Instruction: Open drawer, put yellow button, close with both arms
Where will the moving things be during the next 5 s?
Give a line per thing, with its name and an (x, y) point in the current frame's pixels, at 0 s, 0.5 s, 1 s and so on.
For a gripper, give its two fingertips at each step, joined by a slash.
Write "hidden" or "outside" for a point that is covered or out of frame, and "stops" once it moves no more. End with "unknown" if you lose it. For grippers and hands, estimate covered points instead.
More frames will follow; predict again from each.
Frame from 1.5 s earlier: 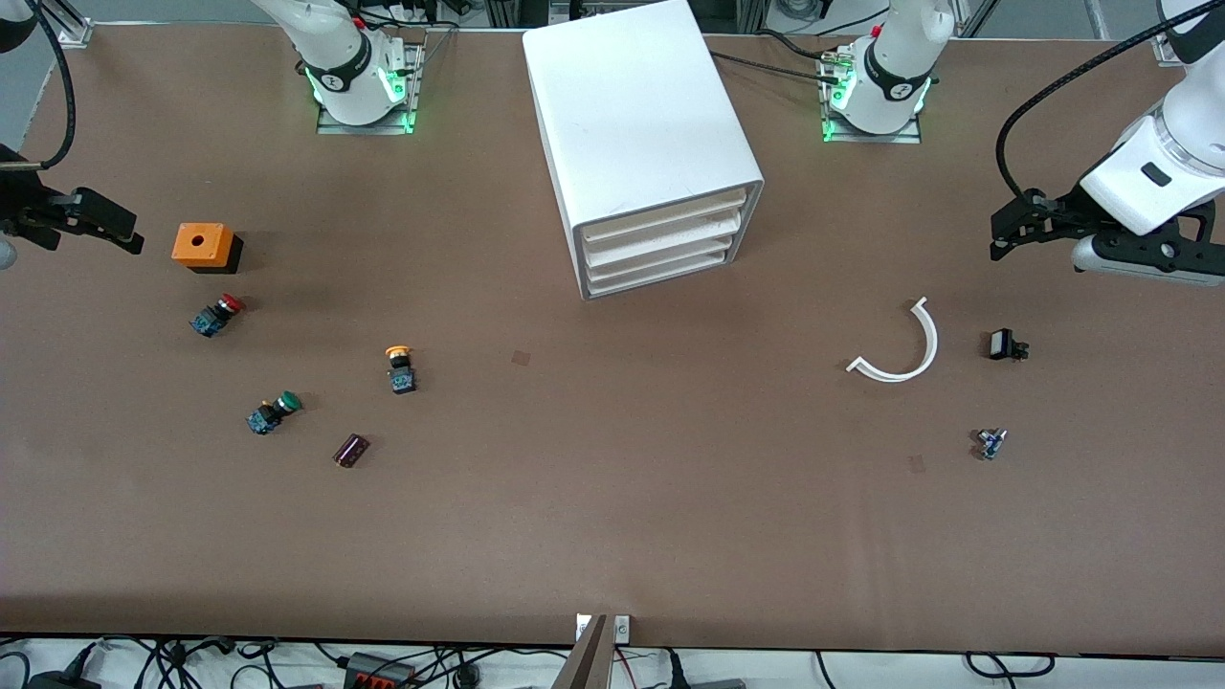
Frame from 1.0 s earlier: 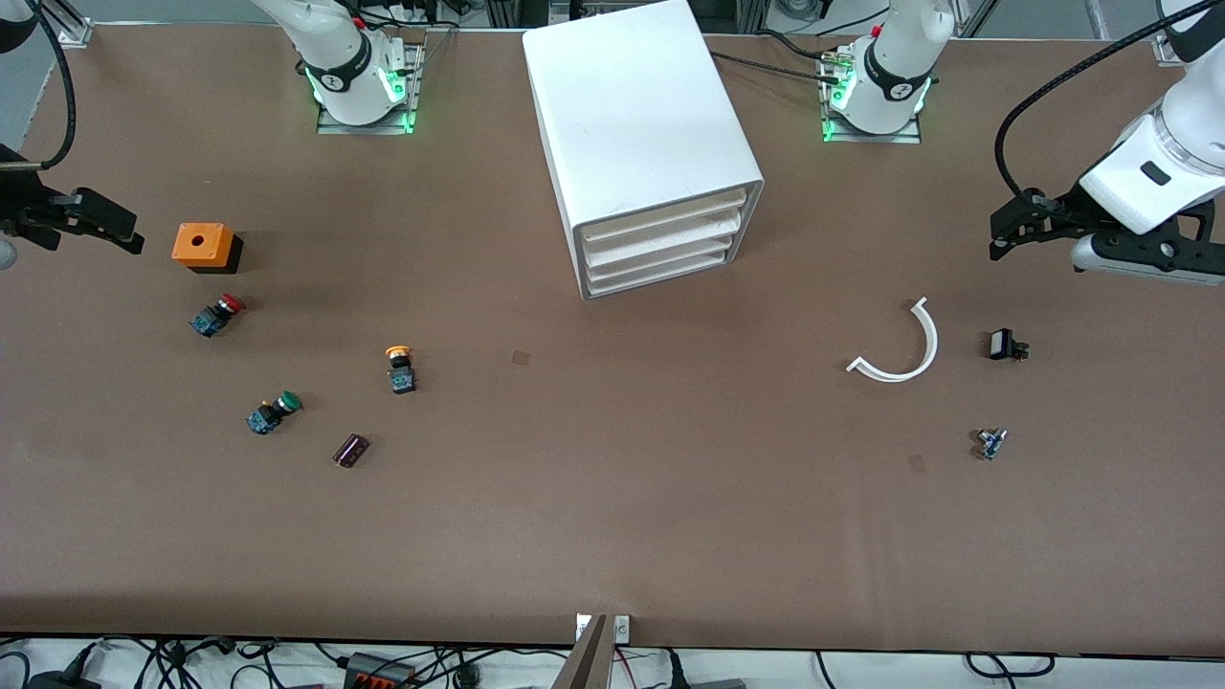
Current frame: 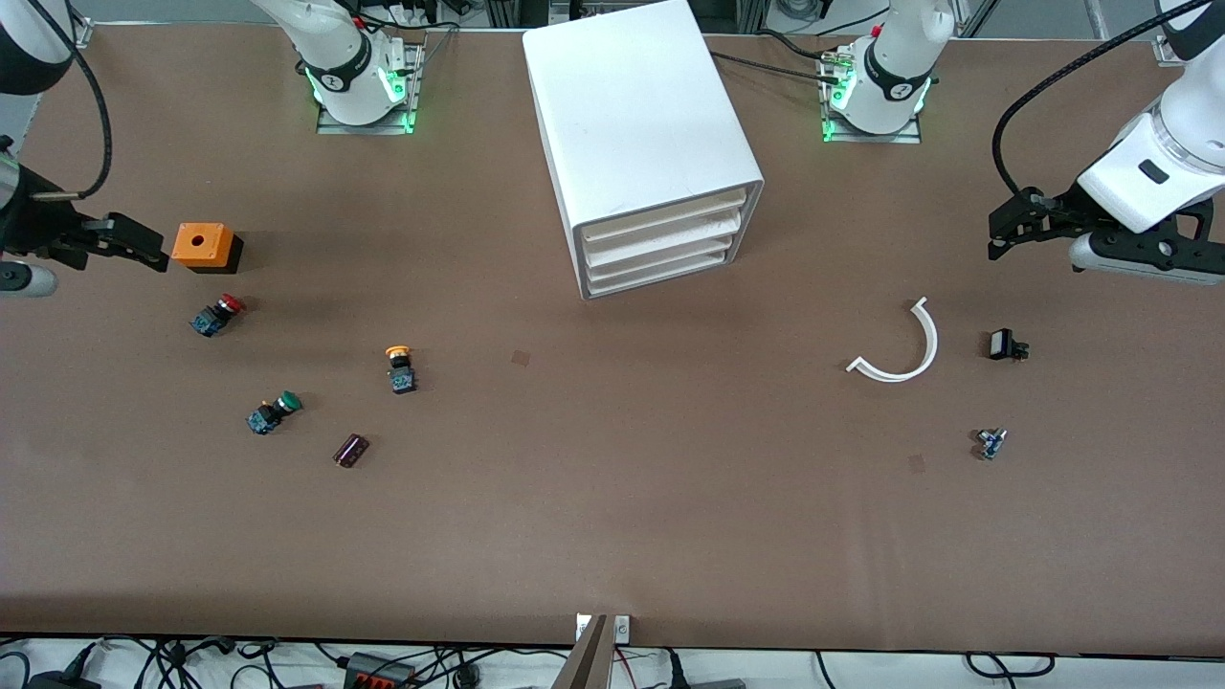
robot's left gripper: (992, 255)/(1069, 266) (992, 254)/(1069, 266) (992, 254)/(1069, 266) (992, 254)/(1069, 266) (992, 254)/(1069, 266) (991, 253)/(1068, 265) (944, 218)/(1011, 235) (816, 196)/(865, 223) (716, 229)/(746, 262) (704, 233)/(720, 271) (683, 213)/(693, 250)
robot's right gripper: (89, 264)/(163, 266) (162, 301)/(232, 297) (228, 345)/(292, 337) (249, 351)/(312, 342) (259, 352)/(322, 342) (270, 359)/(331, 349) (287, 370)/(346, 359) (326, 380)/(382, 369) (352, 382)/(404, 372) (362, 375)/(413, 364) (371, 373)/(420, 362)

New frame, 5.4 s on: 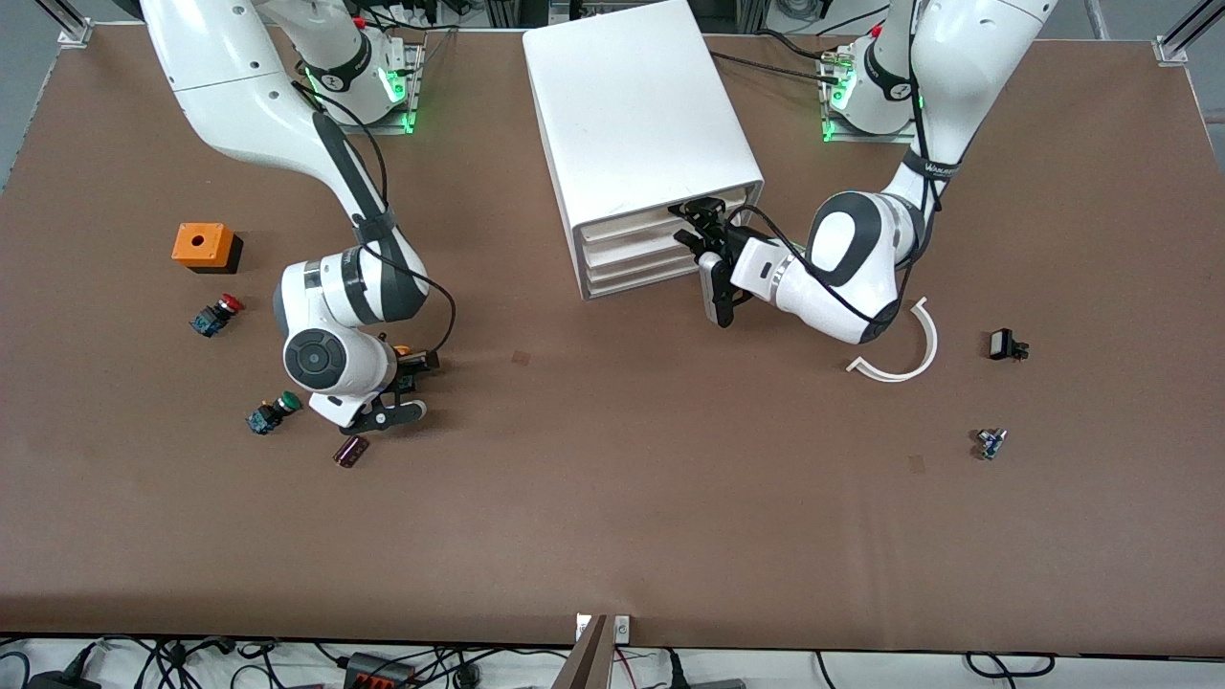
white drawer: (662, 214) (662, 214) (662, 223) (673, 250) (677, 260) stops
robot's left gripper: (672, 207)/(677, 235) (670, 212)/(671, 218) (670, 229)/(671, 236) (693, 282)/(694, 289) (703, 304)/(709, 330) (743, 290)/(769, 324) (824, 325)/(880, 344) (883, 372)/(947, 382) (878, 376)/(942, 380) (877, 372)/(939, 375) (870, 371)/(931, 368)
robot's right gripper: (374, 376)/(423, 365) (386, 374)/(415, 368) (389, 381)/(412, 376) (375, 402)/(400, 396) (363, 409)/(391, 401) (402, 381)/(432, 369) (516, 325)/(546, 314) (611, 294)/(639, 284) (644, 280)/(670, 271) (658, 266)/(684, 257) (657, 262)/(682, 254)

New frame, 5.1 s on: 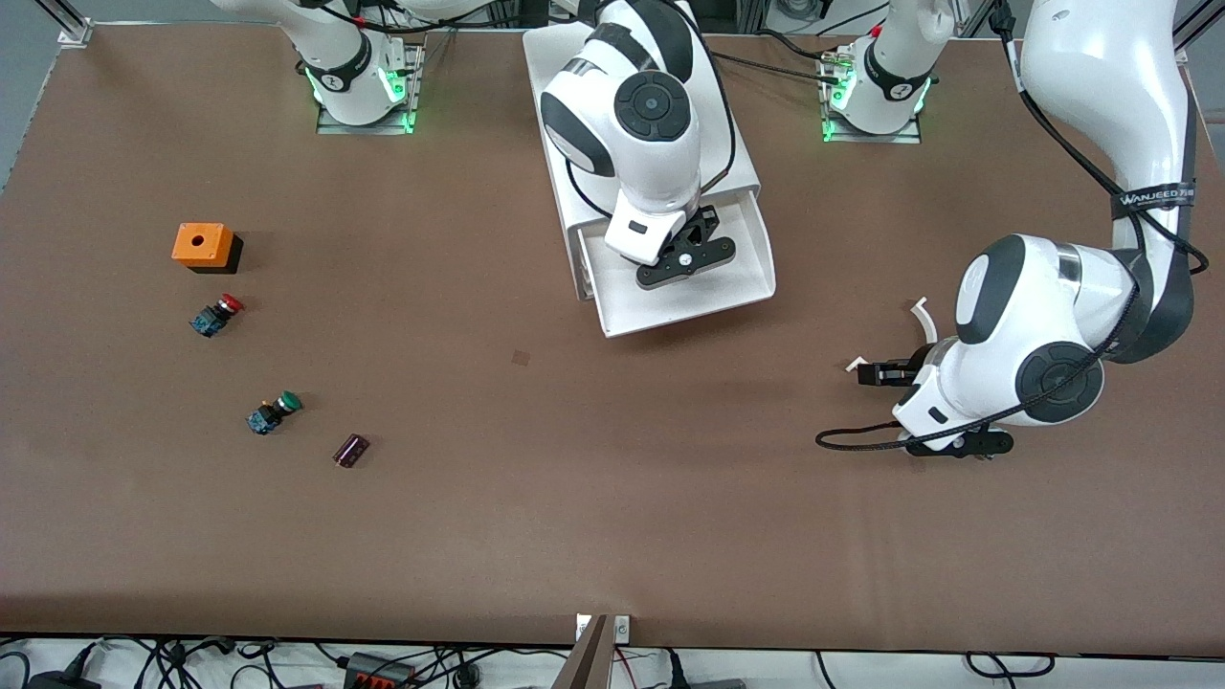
white drawer: (678, 262) (678, 262) (678, 262) (678, 262) (676, 259) (669, 242) (664, 229) (660, 218) stops
robot's left gripper: (870, 371)/(931, 368) (870, 371)/(931, 368) (846, 381)/(906, 374) (739, 376)/(798, 363) (684, 353)/(740, 342) (660, 285)/(716, 280) (650, 238)/(705, 236) (655, 242)/(711, 239) (781, 308)/(845, 306) (936, 293)/(1013, 305) (995, 258)/(1072, 265)
robot's right gripper: (656, 263)/(681, 254) (635, 272)/(691, 253) (536, 326)/(605, 317) (335, 396)/(404, 391) (197, 391)/(268, 390) (83, 347)/(160, 353) (30, 302)/(111, 305) (44, 296)/(124, 299) (52, 276)/(130, 279) (70, 256)/(146, 258) (75, 253)/(151, 255)

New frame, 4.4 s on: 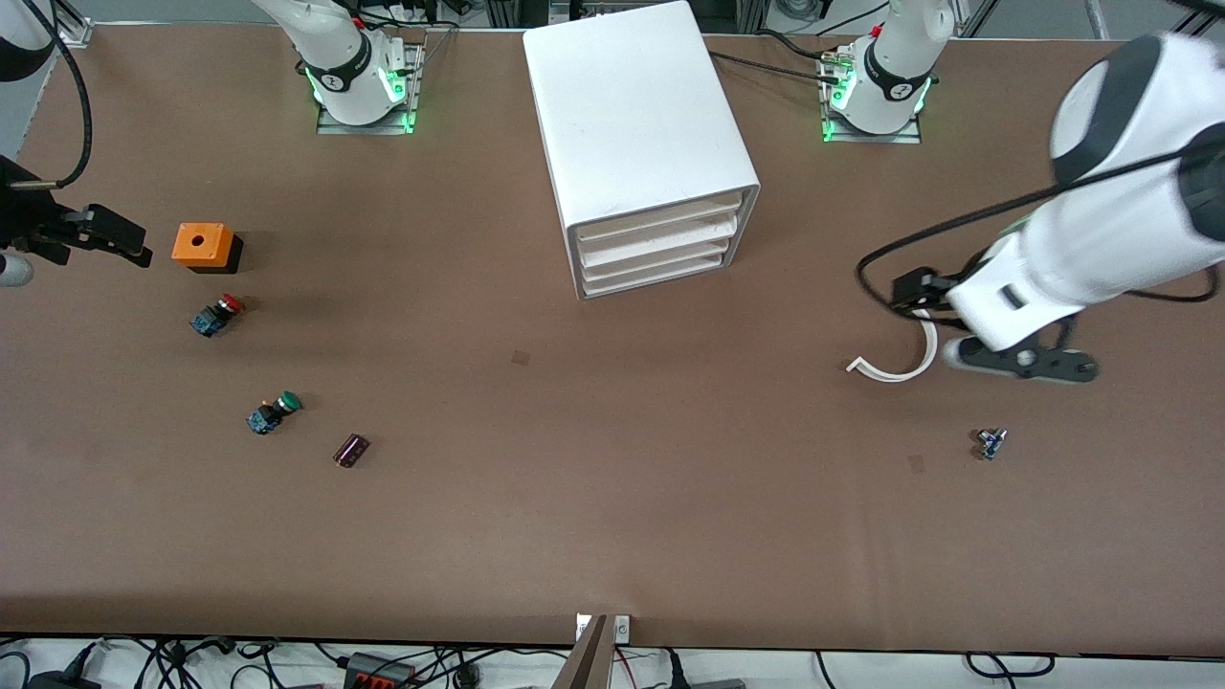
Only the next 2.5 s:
robot's left gripper: (904, 306)/(978, 317) (986, 264)/(1064, 273) (991, 249)/(1068, 257) stops

